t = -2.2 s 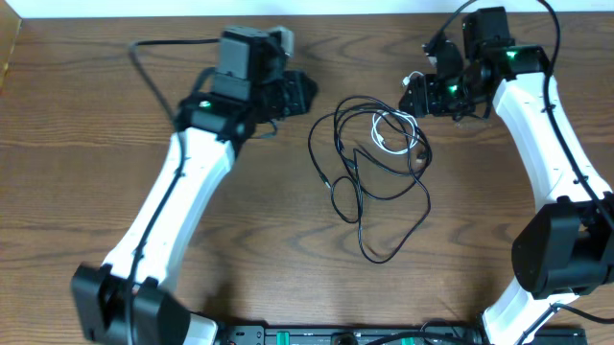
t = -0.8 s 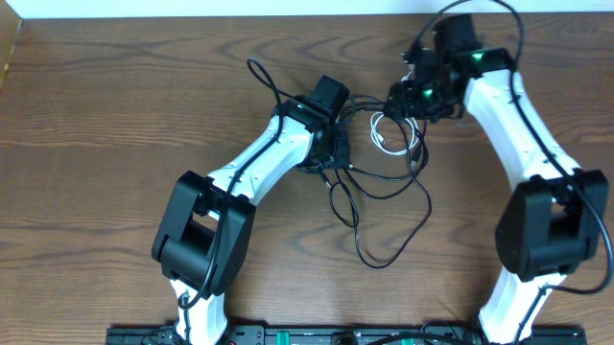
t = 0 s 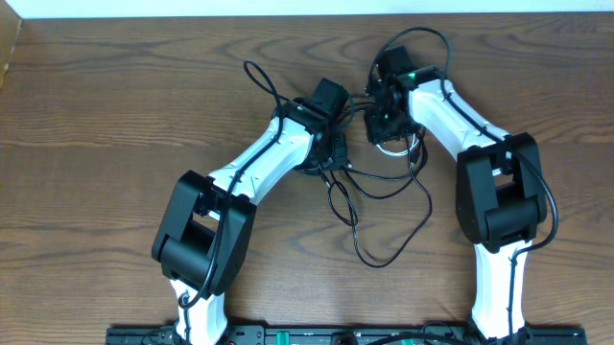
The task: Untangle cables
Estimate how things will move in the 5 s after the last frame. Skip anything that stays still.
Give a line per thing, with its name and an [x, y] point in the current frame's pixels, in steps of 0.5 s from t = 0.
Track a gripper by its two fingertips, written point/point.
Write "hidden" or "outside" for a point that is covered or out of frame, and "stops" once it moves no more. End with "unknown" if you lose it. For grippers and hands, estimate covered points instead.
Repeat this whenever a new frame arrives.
white cable: [395, 128] [396, 128] [394, 128] [438, 78] [462, 64] [535, 63] [602, 67] [590, 82] [583, 78] stops
robot's left gripper: [327, 165]/[337, 164] [327, 164]/[336, 163] [327, 164]/[336, 163] [327, 164]/[337, 163] [328, 162]/[338, 161] [328, 162]/[338, 161] [329, 160]/[339, 159] [328, 159]/[341, 158] [305, 119]/[323, 118] [234, 113]/[255, 107] [236, 115]/[257, 108]
robot's right gripper: [370, 137]/[388, 133] [372, 140]/[386, 135] [370, 149]/[370, 149] [449, 58]/[449, 58] [475, 49]/[475, 49] [543, 35]/[543, 35] outside [584, 51]/outside [539, 41]/[585, 54] [451, 101]/[490, 103] [413, 147]/[426, 145]

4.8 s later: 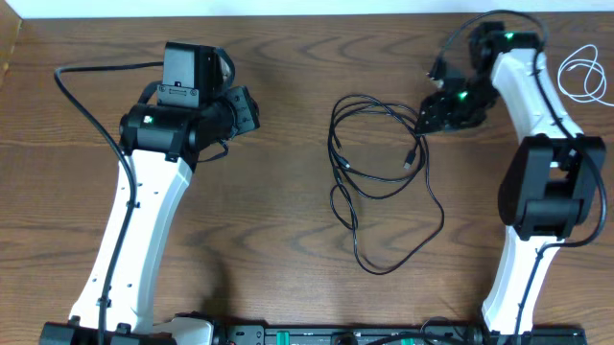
long black cable: [383, 183] [384, 174] [394, 143] [427, 98] [444, 104] [462, 109] [469, 108] [466, 110] [448, 109] stops
short black cable: [375, 144] [374, 132] [372, 95] [368, 58] [357, 80] [347, 101] stops
robot's left gripper: [235, 114]/[256, 108] [236, 115]/[257, 109] [236, 115]/[257, 109] [236, 112]/[257, 106] [238, 103]/[263, 96] [255, 106]/[278, 99] [325, 129]/[349, 130] [350, 124]/[374, 132] [344, 134]/[354, 138] [307, 107]/[309, 107] [285, 95]/[287, 95]
robot's right gripper: [416, 132]/[439, 130] [420, 149]/[420, 149] [396, 61]/[396, 61] [357, 48]/[357, 48] [345, 32]/[345, 32] outside [597, 29]/[597, 29] [587, 35]/[587, 35] [586, 37]/[586, 37] [575, 41]/[576, 41] [456, 81]/[480, 76]

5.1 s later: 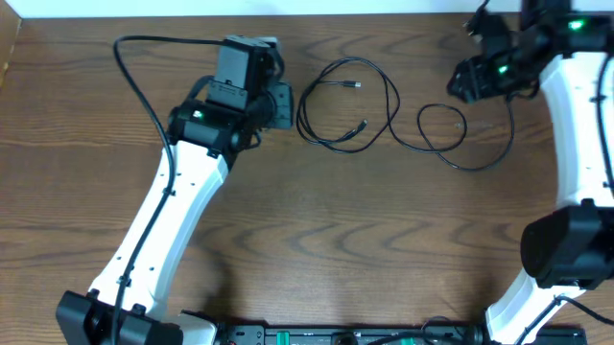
long black cable: [444, 108] [444, 108] [444, 108] [444, 107] [445, 111] [452, 134] [452, 164] [447, 187] [447, 187] [447, 187] [438, 185]
short black cable: [344, 105] [344, 105] [344, 105] [344, 105] [348, 114] [365, 155] [375, 182] [375, 186] [375, 186] [374, 184] [359, 174]
robot's left gripper: [277, 97]/[279, 97] [265, 105]/[271, 104] [265, 105]/[271, 104] [265, 105]/[271, 104] [265, 105]/[271, 104] [264, 105]/[271, 104] [279, 112]/[300, 113] [300, 147]/[321, 153] [317, 154]/[334, 167] [323, 142]/[339, 156] [315, 147]/[316, 147]
robot's right gripper: [447, 92]/[471, 86] [436, 131]/[460, 124] [420, 145]/[439, 131] [414, 154]/[430, 140] [420, 148]/[420, 148] outside outside outside outside outside [520, 3]/[532, 3]

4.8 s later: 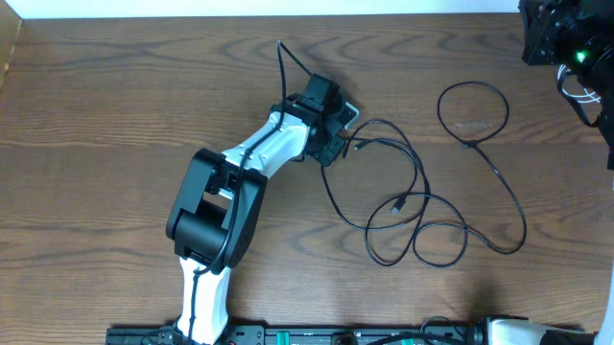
long black cable: [447, 187] [424, 182] [400, 184] [376, 186] [369, 187] [369, 187] [396, 147] [462, 124] [485, 140] [475, 150] [469, 150]
short black cable: [371, 182] [341, 163] [295, 124] [240, 98] [214, 94] [203, 94] [193, 93] stops
robot's left gripper: [330, 149]/[333, 151] [277, 130]/[279, 130] [243, 23]/[246, 24] outside [111, 2]/[113, 1] [107, 13]/[110, 13] [111, 16]/[114, 16] [114, 18]/[116, 17] [122, 24]/[124, 24] [125, 30]/[127, 30] [125, 31]/[128, 31]
robot's right gripper: outside [495, 17]/[503, 17] [414, 61]/[426, 60] [353, 128]/[373, 115] [338, 190]/[350, 164] [335, 205]/[337, 189] [396, 108]/[396, 108] [486, 100]/[486, 100] [511, 115]/[523, 116] [493, 138]/[524, 142] [484, 154]/[484, 154]

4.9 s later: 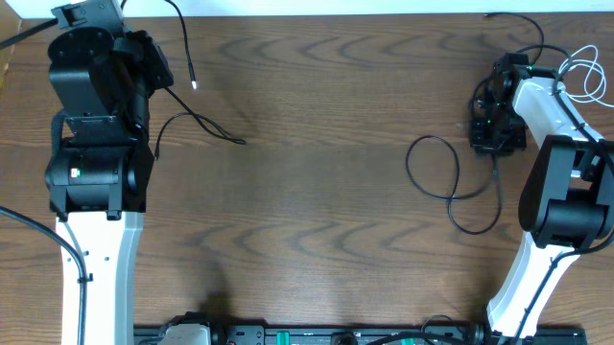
white cable: [583, 77] [583, 77] [588, 84] [595, 115] [592, 115] [592, 115] [592, 115] [592, 115] hidden [592, 115] [592, 115]
long black cable: [470, 153] [463, 139] [571, 53] hidden [602, 165] [602, 165] [602, 165] [602, 165] hidden [602, 165] [602, 165]
short black cable: [189, 94] [189, 94] [189, 94] [189, 94] [194, 94] [255, 99] [311, 81] [321, 129] [313, 168] [311, 175] [302, 172]
robot's left gripper: [125, 31]/[128, 30] [127, 34]/[129, 33] [127, 34]/[129, 33] [128, 34]/[130, 33] [142, 33]/[144, 32] [264, 45]/[266, 45] outside [312, 75]/[314, 74] [294, 133]/[296, 133] [287, 138]/[329, 138] [313, 125]/[347, 128]
robot's right gripper: [479, 154]/[489, 155] [490, 115]/[490, 115] outside outside outside [543, 35]/[581, 54] [519, 41]/[557, 53] [506, 46]/[544, 57] [433, 78]/[468, 79] [392, 97]/[425, 92] [382, 99]/[418, 94]

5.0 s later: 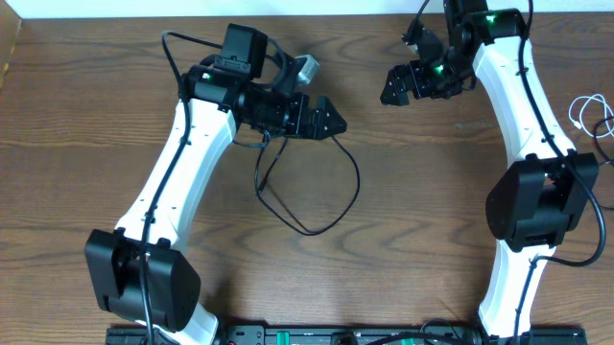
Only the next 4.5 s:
short black cable: [302, 172] [302, 172] [298, 172] [295, 173] [292, 173] [290, 173] [288, 167] [303, 155] [331, 140] [331, 140]
robot's left gripper: [313, 125]/[347, 128] [253, 76]/[284, 68] [121, 94]/[150, 60] [116, 100]/[146, 66] stops
robot's right gripper: [382, 99]/[418, 94] [359, 101]/[394, 95] [262, 135]/[291, 118] [227, 178]/[257, 161] [229, 191]/[251, 172] [222, 222]/[235, 192] [234, 206]/[234, 206] [285, 163]/[285, 163] [368, 113]/[381, 111] [353, 121]/[383, 109]

